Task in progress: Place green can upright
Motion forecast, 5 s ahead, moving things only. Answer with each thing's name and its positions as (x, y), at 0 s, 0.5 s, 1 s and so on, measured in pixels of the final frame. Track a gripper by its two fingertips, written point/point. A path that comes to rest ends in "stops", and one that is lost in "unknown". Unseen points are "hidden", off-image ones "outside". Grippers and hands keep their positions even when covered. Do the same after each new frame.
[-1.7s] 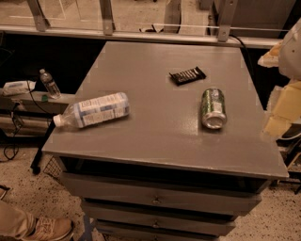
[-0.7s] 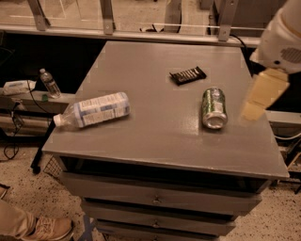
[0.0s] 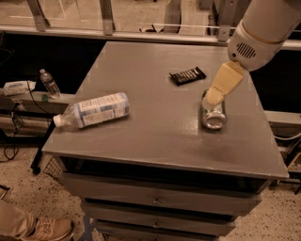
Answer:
green can: (214, 108) (214, 108) (214, 108) (214, 108) (214, 108) (214, 108) (214, 108) (217, 106) (219, 99) (220, 96) (216, 92)
robot gripper: (206, 107)/(237, 60) (201, 102)/(242, 68) (196, 96)/(248, 76) (192, 97)/(247, 84) (188, 98)/(247, 92) (187, 102)/(243, 101) (193, 114)/(232, 111) (200, 110)/(230, 107) (202, 100)/(232, 95) (200, 95)/(227, 89) (197, 90)/(219, 82)

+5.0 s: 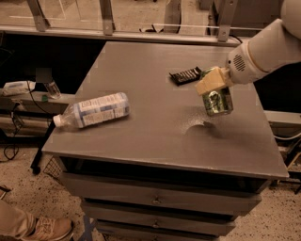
robot gripper: (197, 90)/(219, 82) (197, 89)/(218, 80) (198, 89)/(217, 78) (199, 88)/(216, 77) (198, 88)/(215, 75) (196, 88)/(214, 73) (197, 88)/(214, 73) (198, 88)/(215, 73) (199, 89)/(217, 74) stops

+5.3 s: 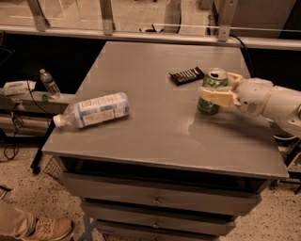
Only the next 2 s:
robot gripper: (199, 91)/(216, 75) (195, 93)/(217, 74) (194, 107)/(222, 67) (198, 106)/(227, 66) (210, 103)/(240, 62)

